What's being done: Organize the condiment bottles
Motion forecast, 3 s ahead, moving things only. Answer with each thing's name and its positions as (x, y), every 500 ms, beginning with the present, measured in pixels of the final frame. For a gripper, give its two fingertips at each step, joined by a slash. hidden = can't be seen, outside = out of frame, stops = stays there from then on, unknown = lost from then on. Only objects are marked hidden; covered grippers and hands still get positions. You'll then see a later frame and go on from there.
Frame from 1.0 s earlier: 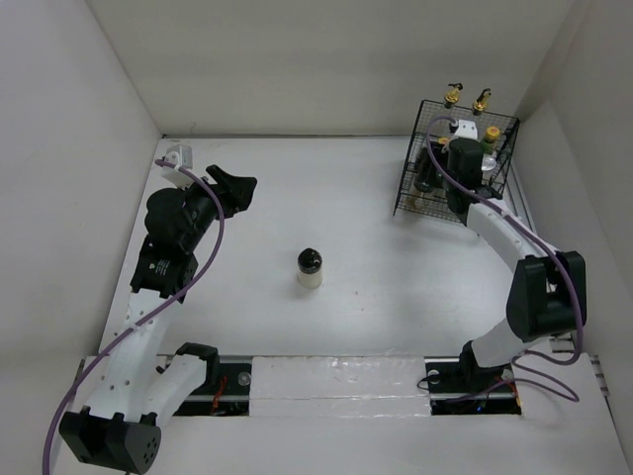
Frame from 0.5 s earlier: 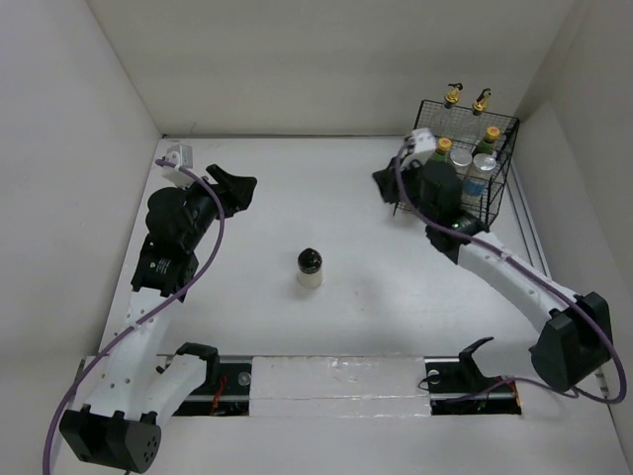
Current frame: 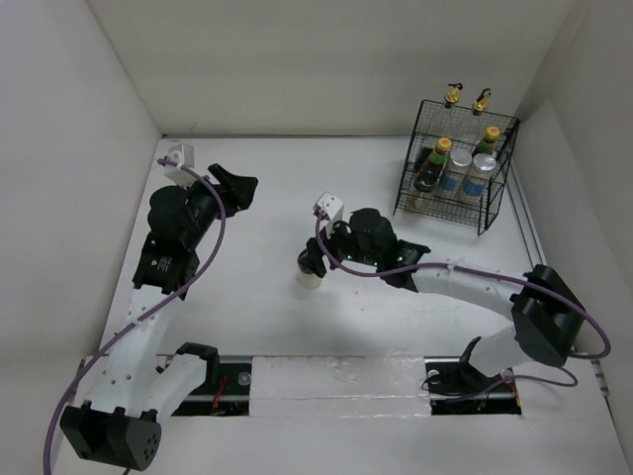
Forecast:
white shaker bottle with black cap: (310, 268) (321, 253) (378, 204) (468, 193) (469, 190) (459, 199) (458, 201)
robot's left gripper: (236, 183)/(252, 178) (236, 184)/(255, 178) (236, 185)/(262, 178) (239, 185)/(265, 178) stops
robot's right gripper: (299, 258)/(314, 239) (302, 251)/(308, 245) (403, 169)/(414, 168) (481, 168)/(491, 172) (484, 164)/(493, 168) (471, 176)/(481, 180) (458, 156)/(492, 169)

